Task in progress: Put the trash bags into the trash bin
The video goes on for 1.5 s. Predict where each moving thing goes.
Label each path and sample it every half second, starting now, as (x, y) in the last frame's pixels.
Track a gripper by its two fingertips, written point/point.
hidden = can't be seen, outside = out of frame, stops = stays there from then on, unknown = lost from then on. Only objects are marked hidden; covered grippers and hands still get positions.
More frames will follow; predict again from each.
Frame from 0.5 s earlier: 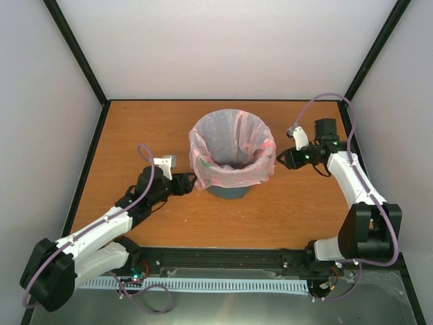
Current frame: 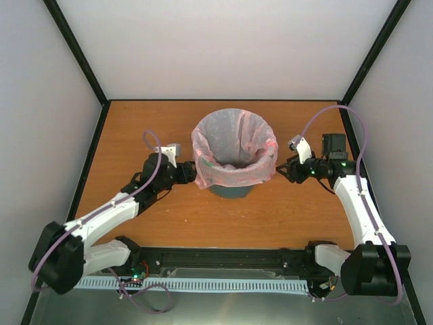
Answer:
robot's left gripper: (187, 165)/(200, 165) (183, 161)/(200, 161) (174, 141)/(198, 143) (149, 133)/(176, 135)
robot's right gripper: (277, 169)/(287, 162) (283, 169)/(296, 162) (299, 138)/(327, 134) (304, 126)/(332, 123)

